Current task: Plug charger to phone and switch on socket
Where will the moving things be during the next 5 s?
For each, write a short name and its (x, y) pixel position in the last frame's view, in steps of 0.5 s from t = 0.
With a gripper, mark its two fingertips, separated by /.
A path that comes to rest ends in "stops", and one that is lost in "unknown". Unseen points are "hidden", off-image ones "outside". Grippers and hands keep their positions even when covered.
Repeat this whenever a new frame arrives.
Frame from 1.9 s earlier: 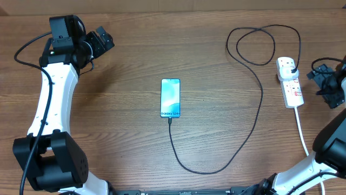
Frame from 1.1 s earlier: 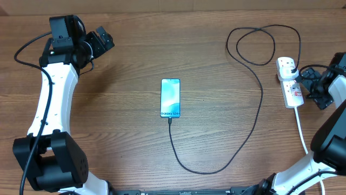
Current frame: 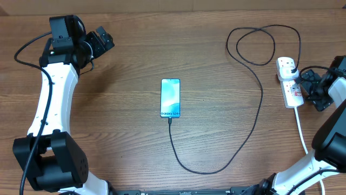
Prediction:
robot's right gripper: (298, 82)/(314, 101) (294, 82)/(310, 100) (293, 86)/(310, 105) (286, 72)/(306, 89) (273, 75)/(298, 86) stops

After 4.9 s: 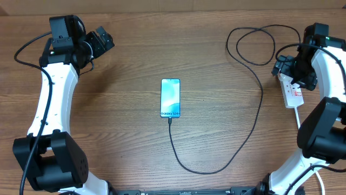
robot's left gripper: (90, 53)/(110, 38) (63, 43)/(87, 25) (74, 70)/(99, 54) (105, 102)/(128, 93) (107, 123)/(128, 115) (106, 132)/(128, 124) (99, 124)/(124, 118) (90, 115)/(118, 113) stops

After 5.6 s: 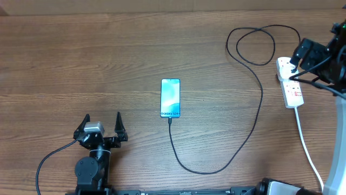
robot's right gripper: (295, 52)/(327, 65) (263, 68)/(292, 75) (242, 95)/(265, 100) (237, 108)/(259, 113) (236, 114)/(257, 118) (236, 120)/(257, 125) (240, 116)/(263, 117) (241, 113)/(269, 106) (240, 114)/(269, 106) (240, 114)/(269, 105) (237, 115)/(265, 106)

